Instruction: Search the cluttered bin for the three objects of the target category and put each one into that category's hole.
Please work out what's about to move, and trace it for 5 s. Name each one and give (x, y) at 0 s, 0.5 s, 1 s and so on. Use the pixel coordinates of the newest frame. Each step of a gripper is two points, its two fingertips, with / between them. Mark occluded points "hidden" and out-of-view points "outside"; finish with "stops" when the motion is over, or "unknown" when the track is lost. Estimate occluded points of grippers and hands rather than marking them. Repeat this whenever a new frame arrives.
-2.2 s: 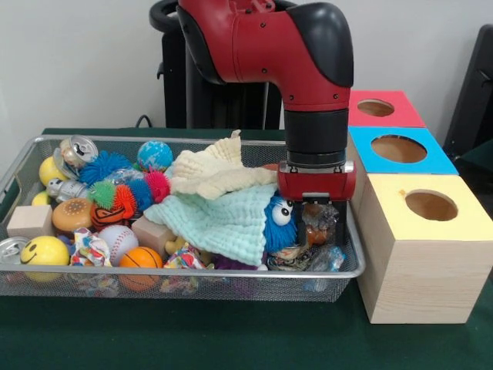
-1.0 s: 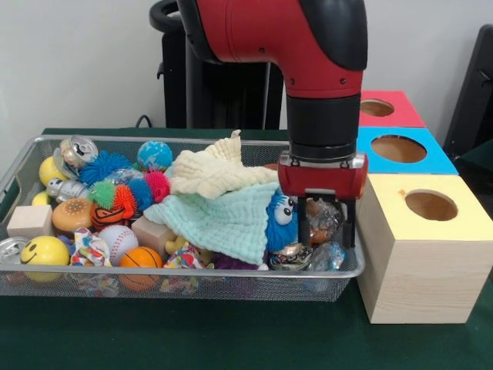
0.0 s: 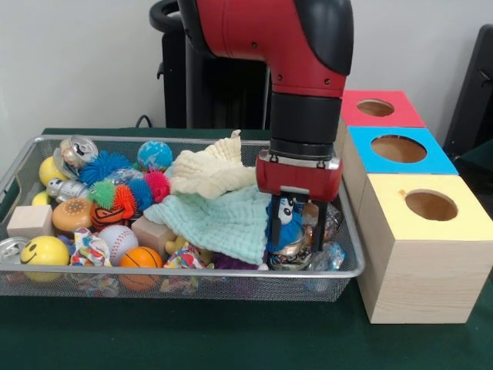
blue spiky toy with eyes: (279, 221) (275, 225) (272, 229) (274, 226) (279, 221) stops
gripper: (306, 247)/(274, 242) (319, 264)/(290, 260) (311, 281)/(282, 276) (309, 278)/(279, 273) (311, 244)/(279, 240) (340, 233)/(307, 229) (362, 235)/(329, 230) (332, 249)/(299, 244) (314, 254)/(281, 248) (356, 247)/(323, 243) (346, 251)/(313, 246)

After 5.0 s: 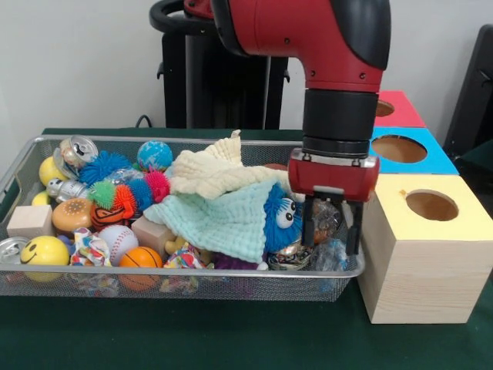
gripper: (339, 252)/(306, 247) (334, 251)/(302, 246) (344, 254)/(313, 249) (332, 260)/(300, 255) (333, 262)/(301, 256) (333, 262)/(302, 257) (334, 263)/(302, 257) (334, 264)/(303, 258) (342, 280)/(308, 274) (346, 297)/(310, 291) (344, 286)/(308, 280)

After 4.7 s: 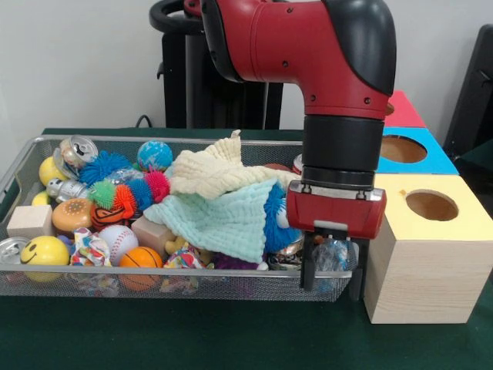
gripper: (345, 296)/(309, 290) (343, 278)/(307, 273) (337, 269)/(303, 263) (335, 272)/(300, 266) (333, 277)/(298, 271) (334, 277)/(299, 271) (337, 264)/(303, 259) (352, 248)/(318, 244) (353, 255)/(321, 251) (347, 262)/(315, 258) (347, 262)/(315, 259)

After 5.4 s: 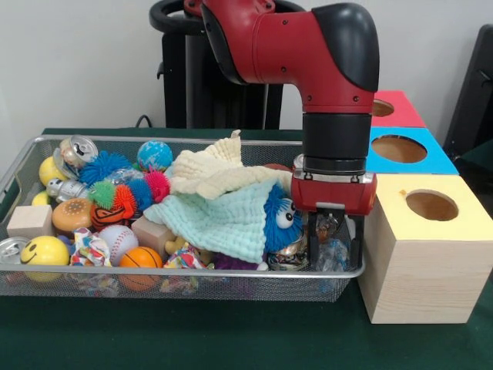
crushed clear plastic bottle: (330, 263) (330, 263) (330, 263) (330, 263) (330, 263) (330, 263) (330, 263) (326, 263) (319, 263) (314, 265) (313, 266)
blue spiky toy with eyes: (279, 221) (279, 221) (279, 221) (279, 221) (279, 221) (279, 221) (279, 221) (276, 221) (271, 221) (267, 223) (266, 223)
crushed metal can: (290, 257) (290, 257) (290, 257) (290, 257) (290, 257) (290, 257) (290, 257) (285, 256) (279, 255) stops
gripper: (346, 263)/(315, 260) (346, 265)/(315, 262) (346, 265)/(315, 262) (353, 257)/(321, 253) (357, 242)/(325, 238) (341, 250)/(310, 246) (330, 252)/(300, 249) (339, 253)/(309, 251) (332, 267)/(303, 264) (329, 275)/(299, 272) (332, 270)/(302, 268)

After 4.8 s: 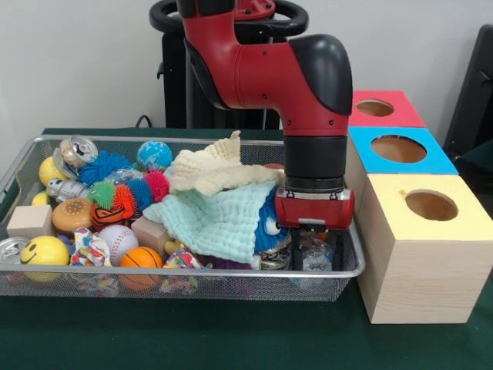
gripper: (329, 275)/(299, 273) (326, 254)/(296, 253) (321, 242)/(292, 242) (333, 255)/(304, 255) (329, 262)/(300, 262) (326, 266)/(297, 266) (326, 269)/(297, 269) (328, 271)/(299, 271) stops

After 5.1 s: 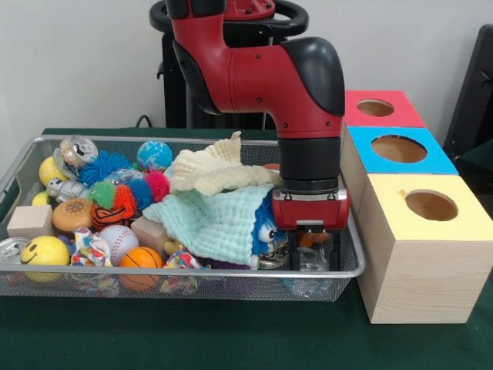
blue spiky toy with eyes: (263, 228) (262, 229) (262, 229) (258, 232) (258, 232) (256, 232) (246, 228) (229, 220) (232, 217) (243, 219) (243, 220)
mint green cloth: (213, 222) (212, 223) (212, 223) (210, 224) (210, 224) (210, 224) (204, 225) (194, 222) (196, 222) (202, 224) (201, 224)
gripper: (327, 274)/(298, 274) (326, 276)/(297, 276) (326, 276)/(297, 277) (308, 283)/(308, 283) (308, 283)/(308, 283) (308, 283)/(308, 283) (295, 285)/(295, 285) (269, 281)/(269, 281) (269, 279)/(269, 279) (306, 277)/(306, 277) (303, 282)/(303, 282)

